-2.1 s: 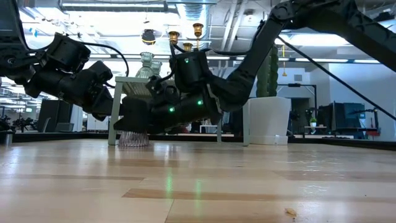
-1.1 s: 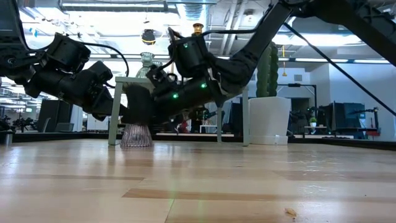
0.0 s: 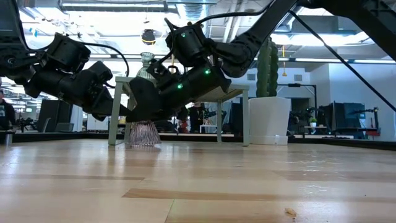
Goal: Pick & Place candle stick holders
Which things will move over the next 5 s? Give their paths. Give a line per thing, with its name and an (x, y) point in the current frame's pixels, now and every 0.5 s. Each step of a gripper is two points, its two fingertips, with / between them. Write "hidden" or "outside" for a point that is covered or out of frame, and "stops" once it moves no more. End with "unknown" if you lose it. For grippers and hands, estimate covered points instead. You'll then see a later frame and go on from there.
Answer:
pink ribbed glass candle holder: (142, 122) (161, 121) (194, 93) (214, 68) (221, 58) (221, 66) (220, 72) stops
left gripper: (131, 115)/(127, 113) (130, 117)/(127, 115) (130, 117)/(127, 115) (130, 117)/(127, 115) (130, 117)/(127, 115) (130, 117)/(127, 115) (130, 117)/(127, 115) (130, 117)/(127, 115) (130, 117)/(127, 115) (126, 123)/(124, 122) (119, 118)/(117, 117)
right gripper: (126, 120)/(139, 120) (136, 120)/(152, 120) (172, 89)/(188, 90) (196, 64)/(210, 66) (207, 56)/(218, 57) (208, 64)/(219, 65) (207, 71)/(218, 72) (209, 63)/(228, 67) (232, 50)/(243, 57) (250, 47)/(255, 50) (262, 48)/(265, 49)

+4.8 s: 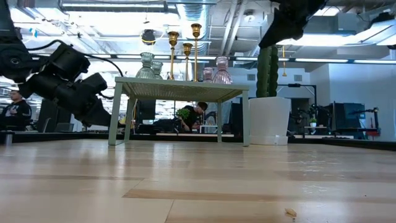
left gripper: (124, 126)/(122, 125) (111, 105)/(109, 104) (111, 67)/(109, 66) (96, 21)/(92, 22) (84, 5)/(80, 5) (83, 7)/(79, 7) (85, 9)/(81, 9) (83, 12)/(79, 12) (84, 15)/(80, 15) (89, 19)/(85, 18) (87, 48)/(83, 48)
right gripper: (259, 46)/(262, 48) (267, 50)/(270, 50) (287, 44)/(290, 45) (306, 36)/(309, 38) (319, 29)/(322, 32) (325, 34)/(328, 37) (329, 38)/(332, 40) (329, 37)/(331, 39) (326, 36)/(329, 38) (323, 34)/(326, 36) (323, 33)/(326, 36)

